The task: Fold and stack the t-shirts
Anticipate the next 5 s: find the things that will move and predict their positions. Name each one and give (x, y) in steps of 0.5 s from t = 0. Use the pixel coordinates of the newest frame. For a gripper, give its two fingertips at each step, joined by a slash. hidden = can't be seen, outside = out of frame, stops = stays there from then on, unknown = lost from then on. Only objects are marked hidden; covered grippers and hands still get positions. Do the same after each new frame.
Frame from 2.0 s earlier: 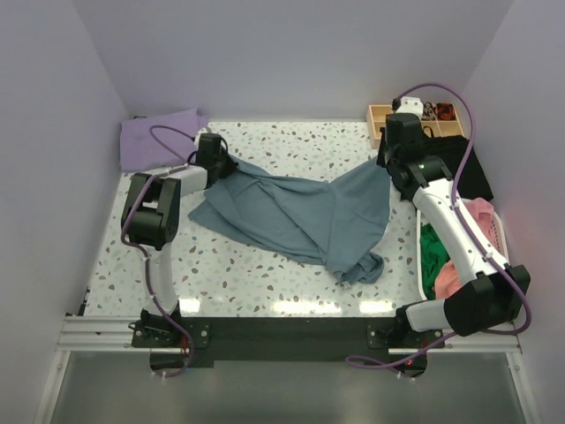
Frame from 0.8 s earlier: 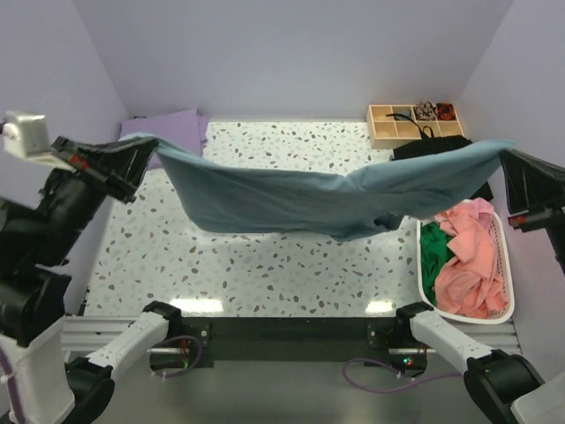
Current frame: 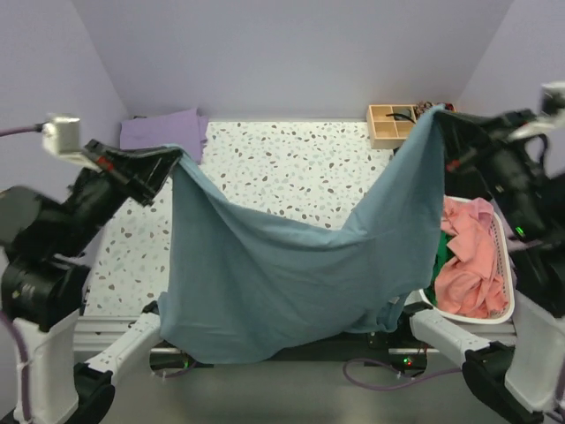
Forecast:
blue-grey t-shirt: (305, 265) (285, 244) (278, 228) (277, 224) (275, 230) (273, 238) (272, 242) stops
robot's left gripper: (181, 145)/(181, 145) (211, 172)/(211, 172) (207, 149)/(207, 149) (199, 163)/(199, 163) (197, 169)/(197, 169) (193, 198)/(193, 198) (190, 197)/(190, 197) (188, 194)/(188, 194) (169, 205)/(196, 197) (178, 191)/(205, 182) (184, 200)/(210, 191)
robot's right gripper: (437, 106)/(437, 106) (349, 134)/(349, 134) (336, 110)/(336, 110) (338, 135)/(338, 135) (350, 153)/(350, 153) (353, 191)/(353, 191) (367, 209)/(368, 209) (369, 213)/(369, 213) (357, 230)/(370, 230) (345, 203)/(365, 204) (331, 201)/(346, 202)

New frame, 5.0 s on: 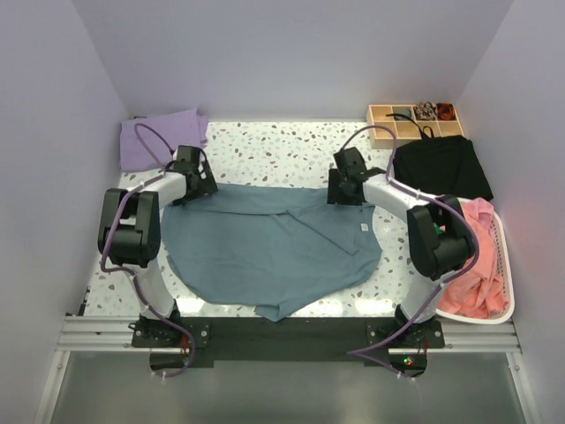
blue-grey t-shirt: (271, 243) (274, 239) (274, 238) (274, 238) (274, 238) (274, 238) (274, 238) (274, 238) (274, 238) (273, 222) (273, 211)
robot's left gripper: (184, 200)/(210, 191) (175, 200)/(201, 191) (175, 196)/(202, 186) (177, 192)/(205, 182) (178, 192)/(205, 183) (179, 192)/(206, 183) (180, 193)/(207, 183) (185, 198)/(212, 189) (186, 197)/(213, 188) (191, 190)/(217, 183) (193, 186)/(219, 179)
robot's right gripper: (332, 201)/(347, 202) (350, 194)/(365, 197) (340, 186)/(356, 189) (317, 197)/(331, 197) (318, 197)/(327, 197) (322, 199)/(323, 199) (310, 208)/(310, 208) (305, 248)/(314, 247) (324, 214)/(338, 214) (327, 188)/(340, 189) (326, 180)/(339, 181)

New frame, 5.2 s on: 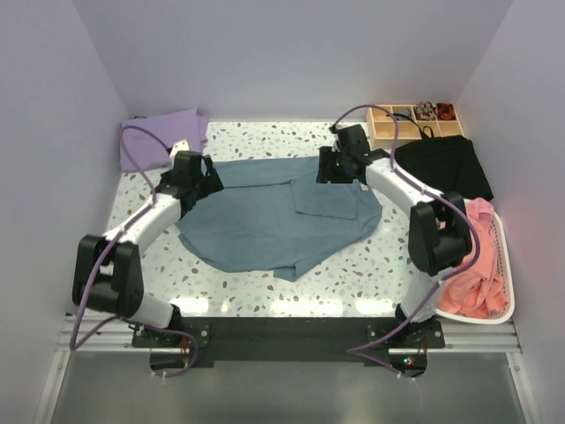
robot's left gripper: (189, 194)/(216, 184) (183, 244)/(205, 224) (182, 250)/(190, 239) (180, 259)/(186, 250) (178, 257)/(185, 247) (180, 249)/(186, 239) (186, 241)/(186, 241) (194, 248)/(194, 248) (189, 262)/(189, 262) (166, 254)/(167, 253) (171, 254)/(171, 254)
robot's right gripper: (317, 181)/(331, 181) (305, 204)/(318, 202) (305, 205)/(318, 203) (306, 206)/(319, 204) (306, 207)/(319, 204) (306, 212)/(319, 210) (306, 213)/(319, 210) (301, 219)/(313, 217) (301, 221)/(313, 219) (302, 218)/(314, 215) (315, 239)/(329, 237)

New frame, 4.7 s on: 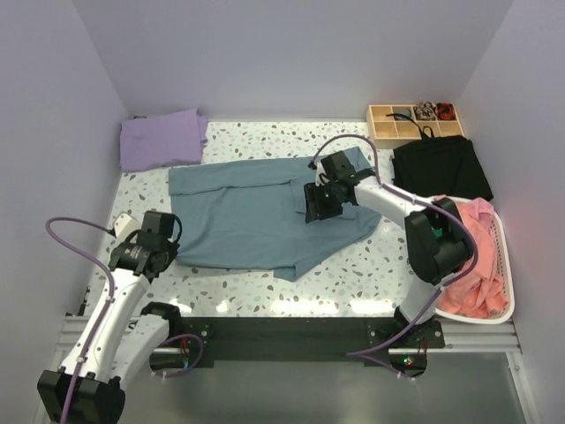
blue-grey t-shirt: (271, 213) (271, 213) (270, 214) (269, 215) (267, 213) (262, 209) (259, 207) stops
robot's left gripper: (167, 254)/(167, 254) (172, 252)/(172, 252) (159, 261)/(181, 236) (179, 231)/(200, 211) (191, 217)/(210, 201) (192, 213)/(213, 200) (206, 205)/(229, 196) (216, 207)/(238, 200) (217, 211)/(240, 204) (215, 214)/(237, 207) (212, 214)/(236, 208)
robot's right gripper: (307, 220)/(319, 218) (313, 262)/(327, 259) (322, 266)/(337, 264) (330, 252)/(345, 252) (325, 243)/(339, 243) (324, 236)/(325, 236) (294, 197)/(296, 197) (297, 189)/(311, 188) (298, 233)/(309, 236) (289, 230)/(299, 233) (291, 232)/(302, 235)

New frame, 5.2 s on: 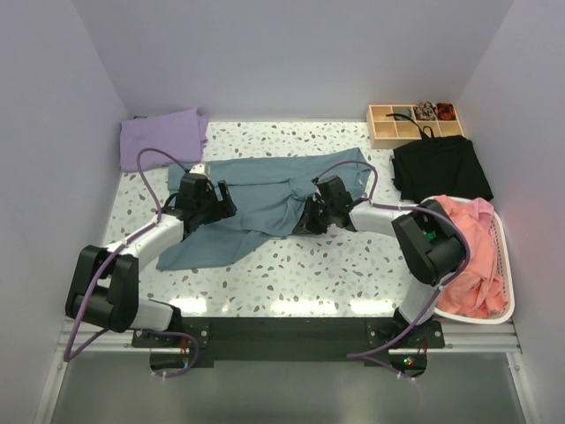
blue-grey t-shirt: (258, 203) (266, 211) (274, 218) (274, 219) (272, 217) (272, 216) (272, 216) (272, 216) (271, 213) (273, 210) (273, 204)
robot's left gripper: (212, 215)/(235, 208) (205, 212)/(229, 206) (197, 216)/(223, 209) (188, 228)/(217, 217) (190, 247)/(214, 234) (189, 269)/(210, 249) (183, 277)/(198, 253) (182, 262)/(182, 261) (182, 260)/(182, 260) (180, 246)/(180, 246) (179, 236)/(179, 236)
robot's right gripper: (294, 232)/(294, 232) (317, 247)/(317, 247) (348, 290)/(348, 290) (345, 269)/(345, 269) (328, 254)/(328, 254) (326, 254)/(326, 253) (325, 247)/(325, 247) (326, 246)/(326, 246) (336, 237)/(336, 237) (355, 222)/(355, 222) (362, 208)/(362, 208)

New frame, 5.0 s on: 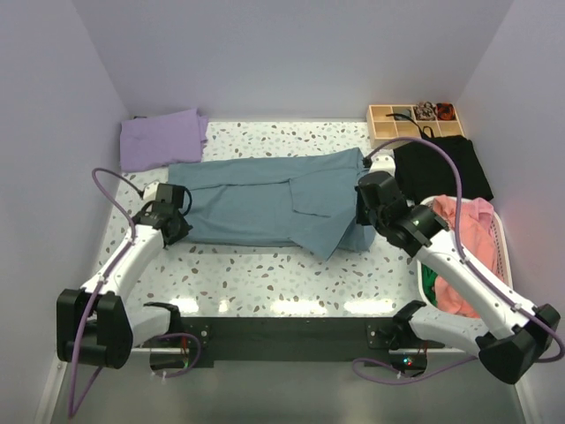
robot's left gripper: (179, 234)/(179, 234) (180, 217)/(180, 217) (182, 220)/(186, 219) (167, 204)/(194, 192) (184, 210)/(211, 198) (188, 213)/(214, 202) (188, 214)/(215, 203) (189, 215)/(215, 205) (189, 215)/(215, 205) (190, 215)/(217, 205) (195, 213)/(221, 203)
robot's right gripper: (361, 207)/(361, 207) (353, 189)/(353, 189) (351, 164)/(351, 164) (334, 150)/(354, 148) (329, 198)/(349, 199) (314, 213)/(328, 216) (318, 212)/(331, 216) (322, 217)/(329, 219) (325, 214)/(325, 214) (298, 172)/(300, 172) (310, 173)/(325, 176)

